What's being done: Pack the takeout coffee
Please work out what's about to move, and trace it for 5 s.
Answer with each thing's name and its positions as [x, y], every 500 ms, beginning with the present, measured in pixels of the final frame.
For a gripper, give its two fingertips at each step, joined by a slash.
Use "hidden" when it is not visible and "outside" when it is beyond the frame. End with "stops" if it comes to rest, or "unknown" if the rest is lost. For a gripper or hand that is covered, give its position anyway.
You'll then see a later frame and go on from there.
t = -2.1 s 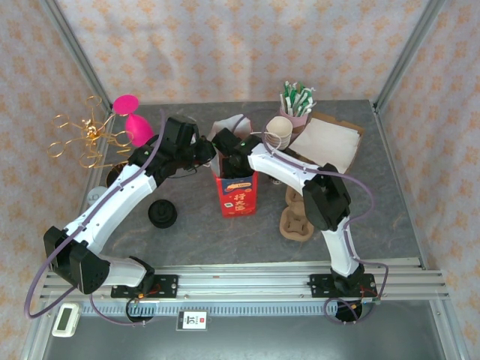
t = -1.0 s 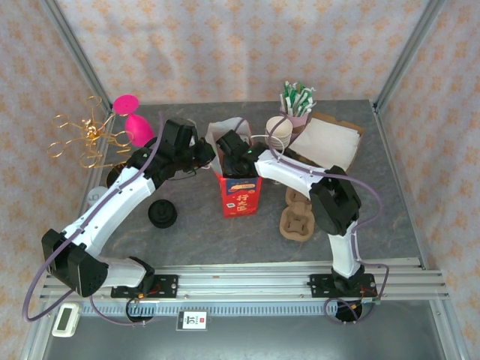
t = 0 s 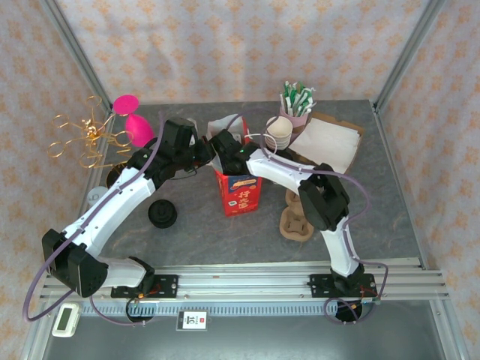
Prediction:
robot's left gripper: [212, 152]/[213, 151] [210, 152]/[211, 151] [209, 153]/[213, 151] [209, 152]/[213, 150] [208, 151]/[214, 148] [203, 146]/[212, 141] [200, 147]/[211, 141] [197, 146]/[209, 140] stops
robot's right gripper: [227, 163]/[229, 163] [228, 162]/[232, 162] [228, 165]/[234, 165] [226, 162]/[233, 162] [222, 154]/[229, 154] [224, 152]/[231, 152] [226, 153]/[233, 153] [228, 158]/[236, 158] [228, 157]/[236, 157] [232, 160]/[239, 160] [234, 160]/[241, 159]

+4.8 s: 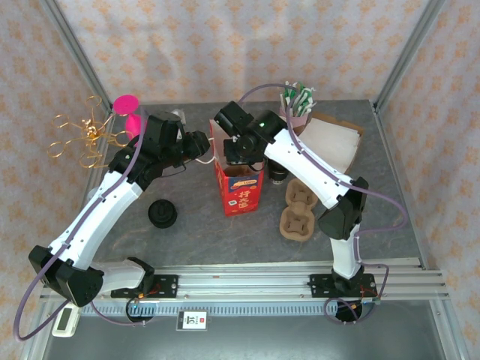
red paper bag: [237, 166] [237, 166] [237, 165] [237, 165] [237, 164] [238, 164] [230, 161] [226, 160] stops
brown pulp cup carrier: [239, 176] [239, 176] [239, 176] [239, 176] [239, 176] [239, 176] [230, 174] stops
robot's left gripper: [197, 146]/[206, 141] [199, 148]/[208, 144] [199, 149]/[208, 144] [201, 144]/[210, 139] [206, 147]/[217, 143] [210, 146]/[213, 145] [202, 143]/[203, 143] [196, 144]/[202, 142] stops
robot's right gripper: [233, 159]/[240, 159] [236, 163]/[243, 163] [234, 160]/[243, 159] [242, 139]/[250, 139] [273, 126]/[282, 128] [285, 135]/[296, 138] [280, 131]/[292, 135] [283, 148]/[299, 151] [273, 155]/[294, 158] [269, 160]/[291, 162] [271, 160]/[293, 161]

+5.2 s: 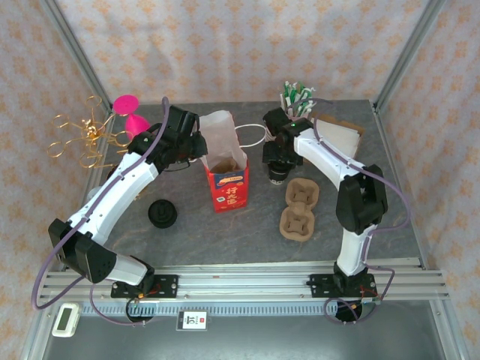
red paper bag: [226, 160] [224, 160] [222, 160] [221, 160] [220, 157] [220, 151] [220, 151] [222, 152] [226, 157] [242, 157] [246, 163]
brown pulp cup carrier: [227, 173] [226, 173] [225, 173] [224, 173] [222, 170] [219, 165] [219, 165] [220, 166] hidden hidden hidden
black lidded coffee cup: [279, 166] [281, 168] [283, 169] [286, 165] [283, 160] [275, 154] [257, 135] [239, 139] [236, 144] [243, 155] [248, 163]
robot's left gripper: [196, 147]/[201, 146] [197, 147]/[201, 146] [195, 145]/[197, 144] [198, 141]/[198, 141] [196, 137]/[196, 137] [197, 132]/[197, 132] [198, 132]/[198, 132] [202, 131]/[202, 131] [208, 132]/[208, 132] [222, 132]/[223, 132] [224, 138]/[224, 138]
robot's right gripper: [271, 159]/[292, 160] [273, 159]/[290, 160] [276, 162]/[293, 163] [283, 158]/[301, 159] [277, 150]/[296, 151] [272, 143]/[291, 144] [261, 124]/[281, 126] [241, 128]/[260, 131] [237, 130]/[255, 132] [239, 148]/[257, 149] [244, 158]/[262, 158]

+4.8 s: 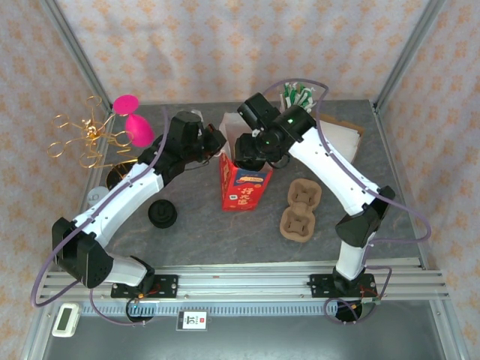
robot's right gripper: [242, 155]/[261, 155] [244, 159]/[262, 159] [243, 162]/[261, 161] [244, 165]/[261, 163] [241, 166]/[259, 164] [237, 165]/[254, 163] [237, 166]/[254, 163] [237, 164]/[254, 162] [236, 166]/[253, 164] stops

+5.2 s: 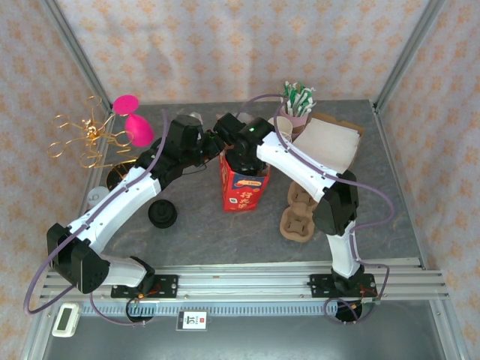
robot's right gripper: [236, 168]/[252, 166] [236, 168]/[252, 166] [233, 165]/[250, 163] [232, 166]/[249, 164] [232, 165]/[249, 163] [232, 164]/[249, 162] stops

